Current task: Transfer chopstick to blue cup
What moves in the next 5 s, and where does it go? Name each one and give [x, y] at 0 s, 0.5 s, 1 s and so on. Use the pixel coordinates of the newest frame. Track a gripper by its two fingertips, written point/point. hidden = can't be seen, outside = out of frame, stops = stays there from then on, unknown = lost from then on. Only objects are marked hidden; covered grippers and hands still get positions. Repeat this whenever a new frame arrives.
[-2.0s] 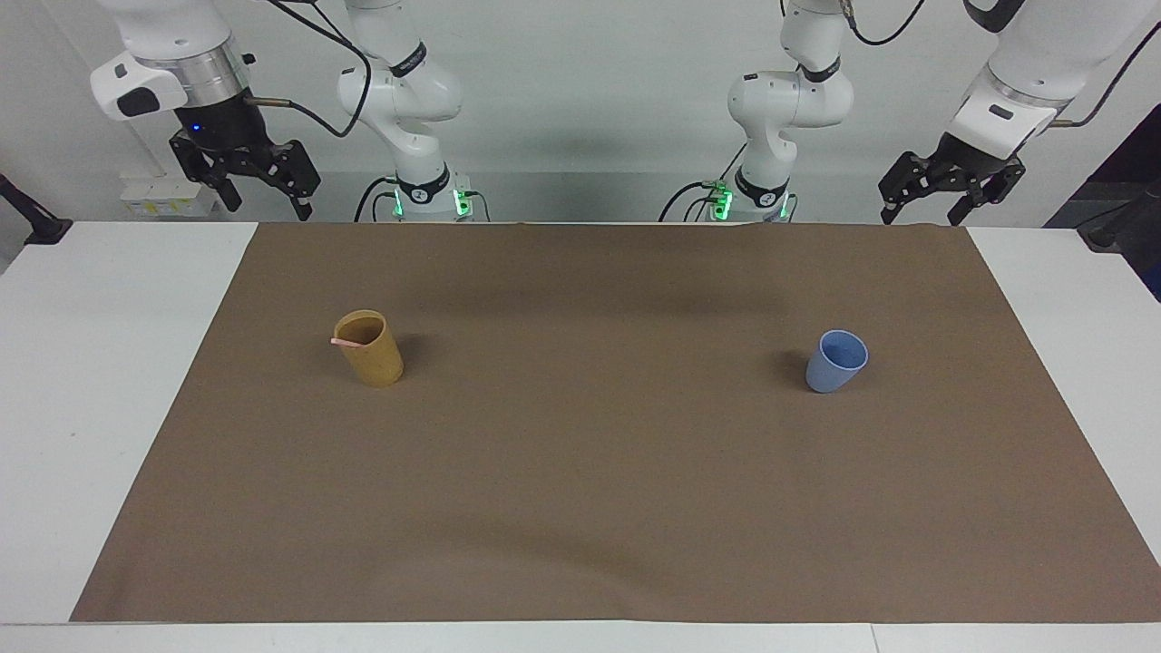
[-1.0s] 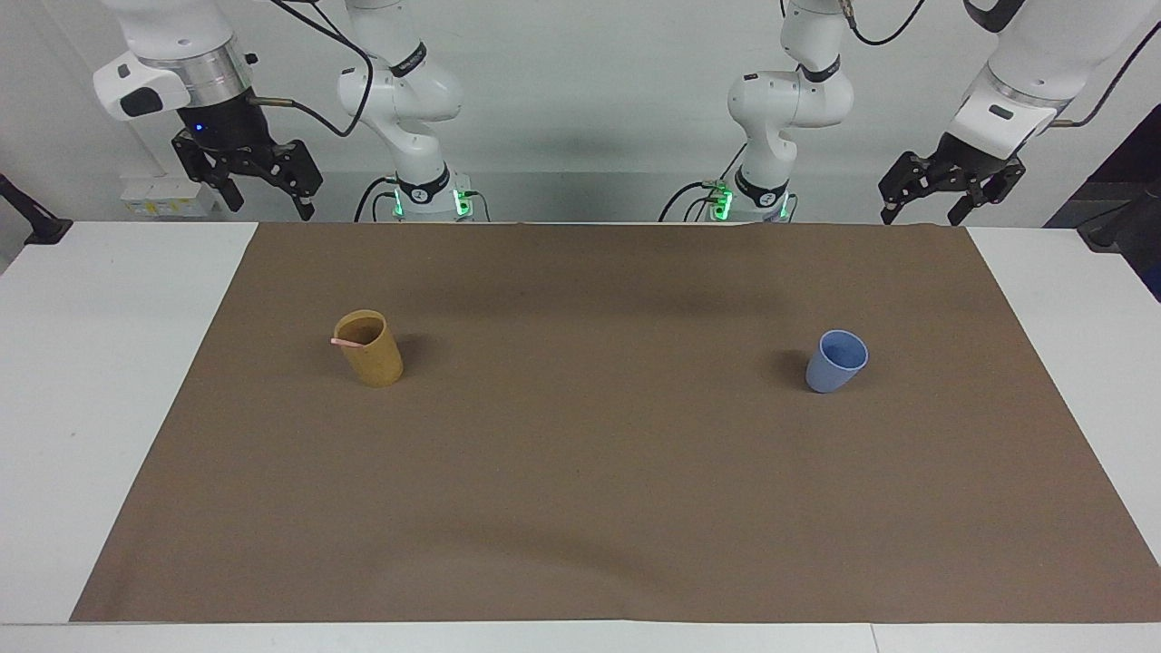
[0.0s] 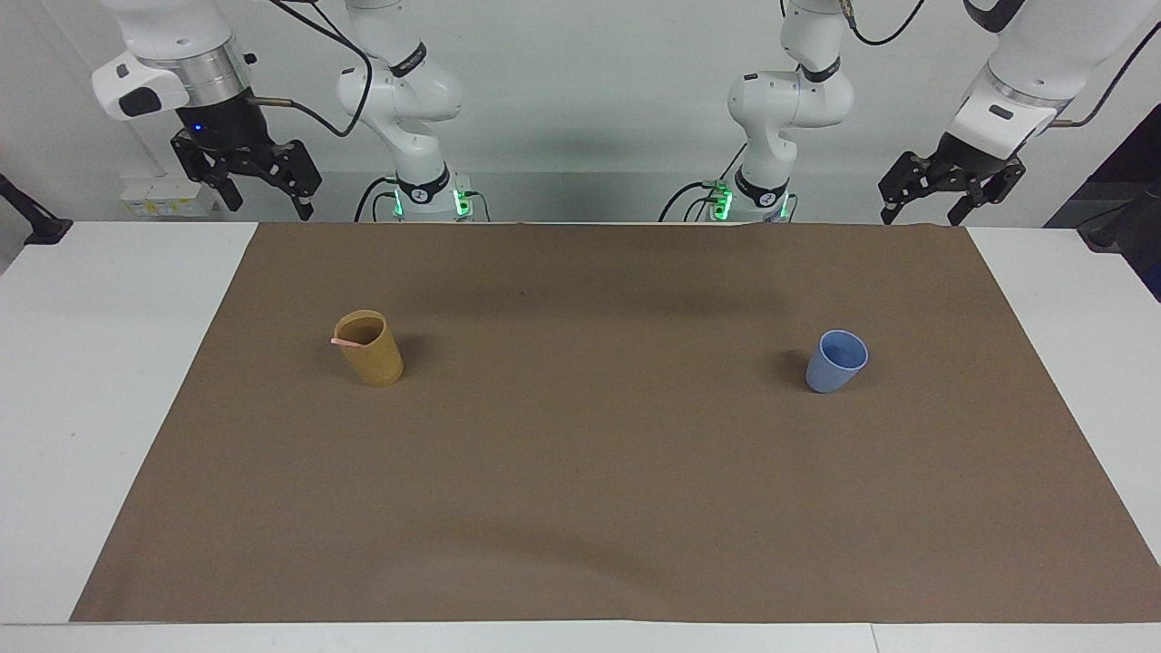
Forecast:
blue cup: [836, 361] [836, 361] [836, 361] [836, 361] [836, 361] [836, 361] [836, 361] [836, 361] [838, 359] [835, 359] [750, 339]
robot's left gripper: [889, 219]/[952, 220] [887, 219]/[949, 220] [889, 219]/[951, 220] [875, 255]/[935, 255] [852, 308]/[906, 310] [840, 338]/[892, 342] [845, 346]/[889, 350] [859, 354]/[873, 355] [864, 356]/[868, 357] [863, 356]/[866, 356] [785, 336]/[788, 336]

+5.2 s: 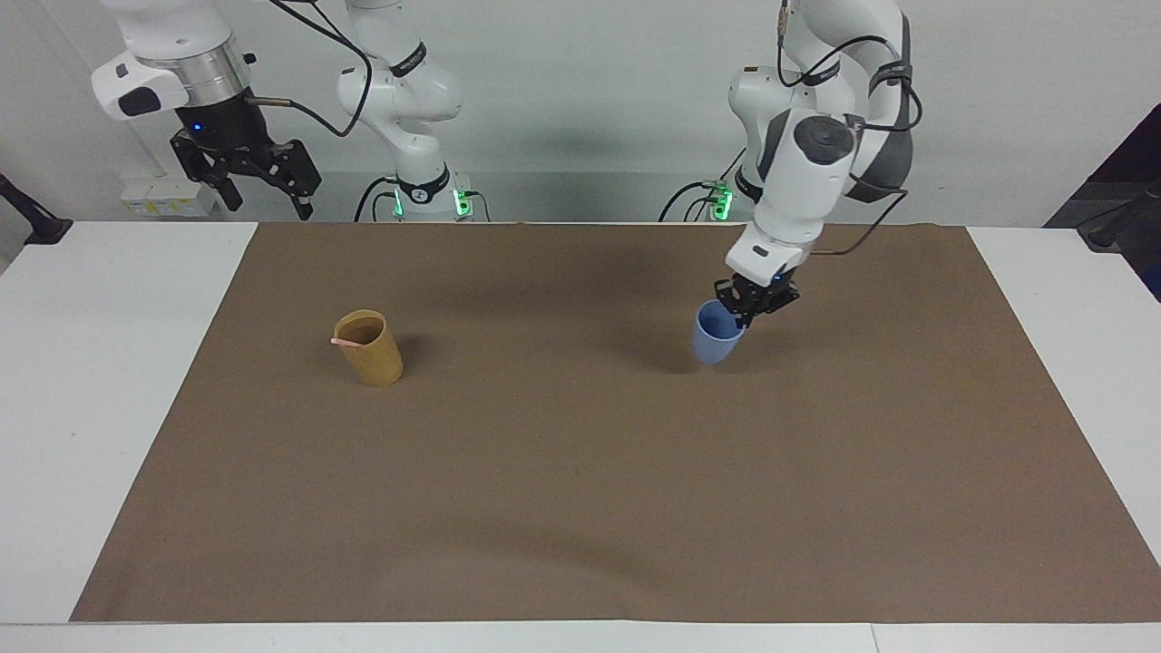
blue cup: [718, 332] [646, 316] [637, 327] [635, 334] stops
robot's left gripper: [742, 327]/[745, 327] [661, 307]/[664, 307] [655, 322]/[658, 322] [655, 324]/[658, 324] [651, 331]/[654, 330] [651, 331]/[654, 331] [650, 331]/[656, 331] [648, 332]/[660, 331] [655, 330]/[677, 328] [746, 294]/[774, 293] [805, 280]/[864, 276]
robot's right gripper: [238, 207]/[304, 216] [238, 207]/[304, 216] [238, 207]/[304, 216] [237, 206]/[303, 215] [235, 206]/[301, 215] [235, 206]/[301, 215] [235, 206]/[301, 215] [235, 206]/[301, 215] [235, 206]/[301, 215] [233, 206]/[298, 215] [222, 229]/[288, 239]

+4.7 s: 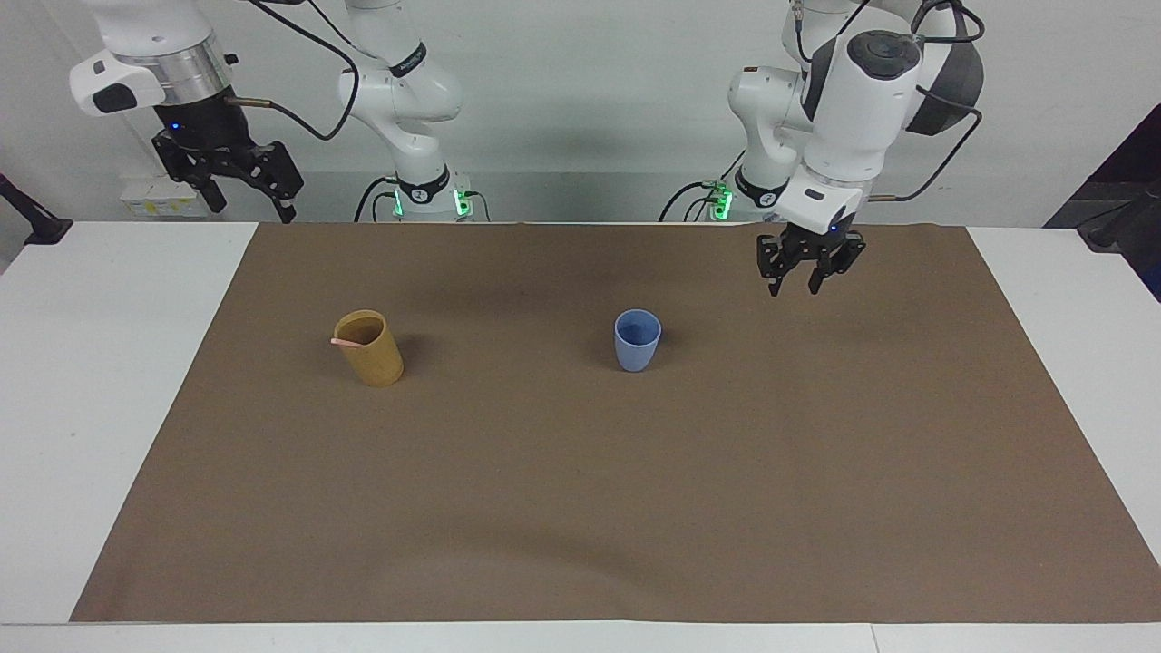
pink chopstick: [359, 352] [359, 352] [359, 352] [359, 352] [359, 352] [361, 352] [361, 350] [355, 330] [342, 292] [384, 285] [506, 268]
robot's left gripper: [777, 293]/[813, 291] [825, 256]/[885, 250] [865, 217]/[929, 214] [872, 219]/[936, 216] [877, 220]/[940, 218] [875, 221]/[941, 219] [869, 218]/[935, 218] stops
robot's right gripper: [221, 209]/[287, 219] [234, 260]/[299, 270] [252, 303]/[315, 312] [300, 341]/[358, 347] [311, 340]/[363, 346] [334, 343]/[344, 344] [336, 343]/[341, 343] [326, 321]/[331, 321] [309, 272]/[315, 272] [354, 256]/[360, 256] [489, 232]/[495, 231]

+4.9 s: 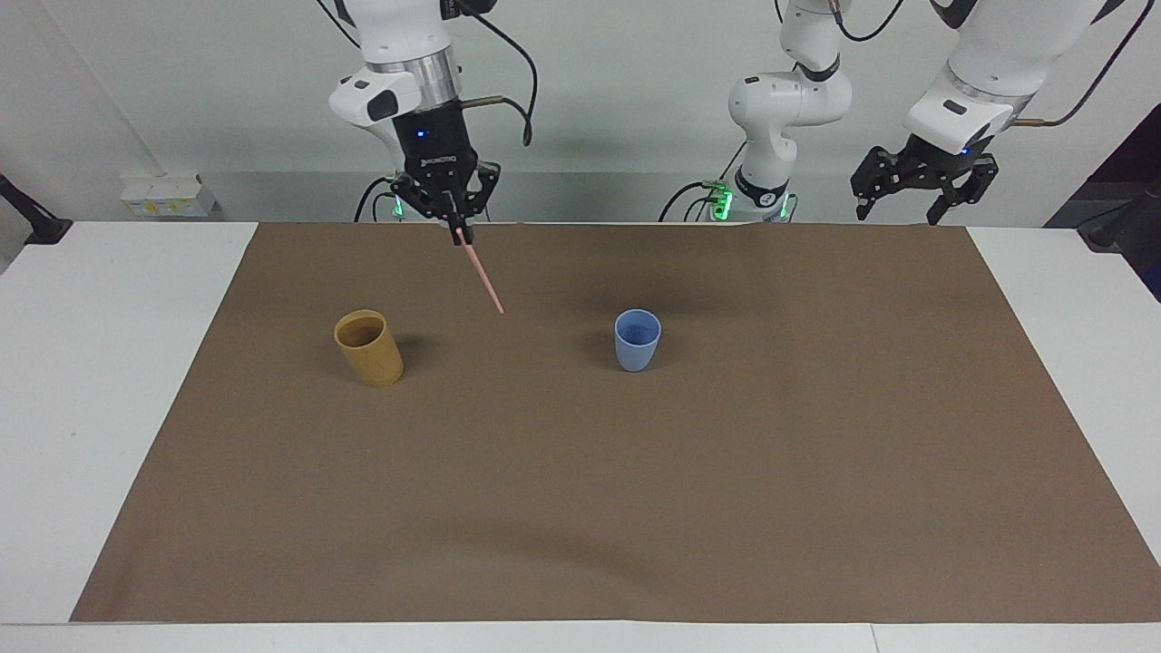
pink chopstick: [481, 274] [579, 250] [635, 254] [634, 276] [634, 296] [635, 304] [635, 316] [634, 324] [632, 330] [629, 339] [629, 343]
robot's right gripper: [456, 244]/[462, 243] [560, 213]/[565, 212] [623, 226]/[629, 225] [627, 258]/[632, 257] [626, 270]/[632, 269] [625, 274]/[630, 273] [627, 292]/[632, 291] [626, 301]/[631, 300] [625, 306]/[630, 305] [615, 306]/[641, 302] [601, 300]/[657, 291]

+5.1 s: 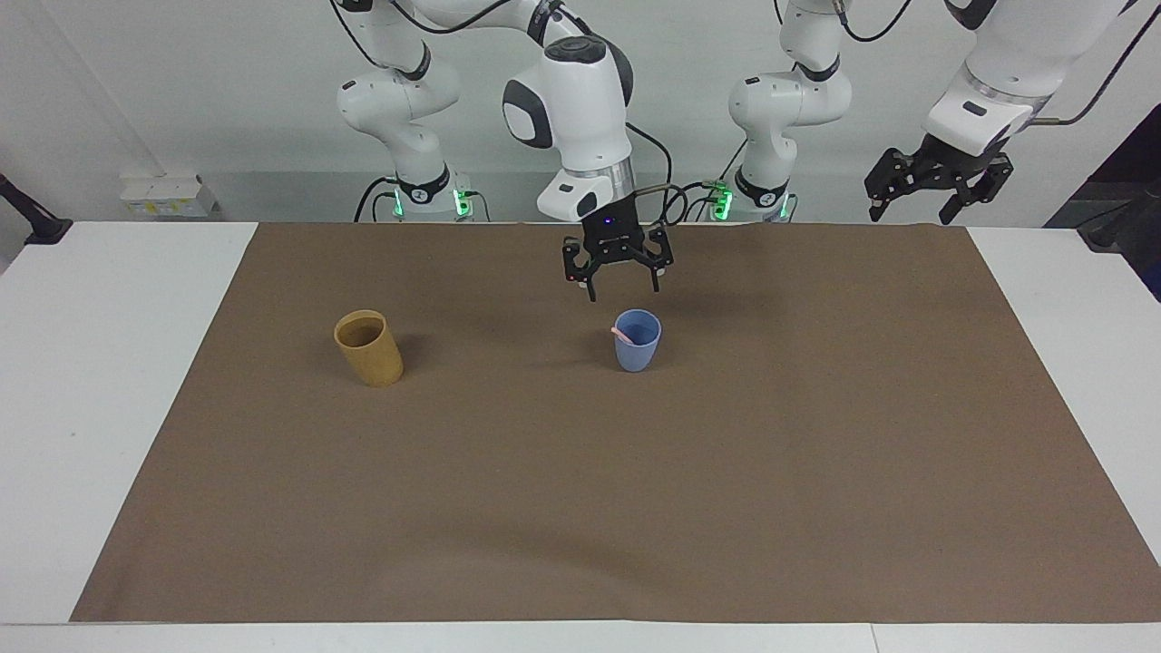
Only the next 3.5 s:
robot's right gripper: [596, 299]/[653, 290] [476, 253]/[538, 256] [330, 249]/[394, 255] [246, 245]/[313, 251] [249, 250]/[317, 256] [269, 244]/[335, 249] stops

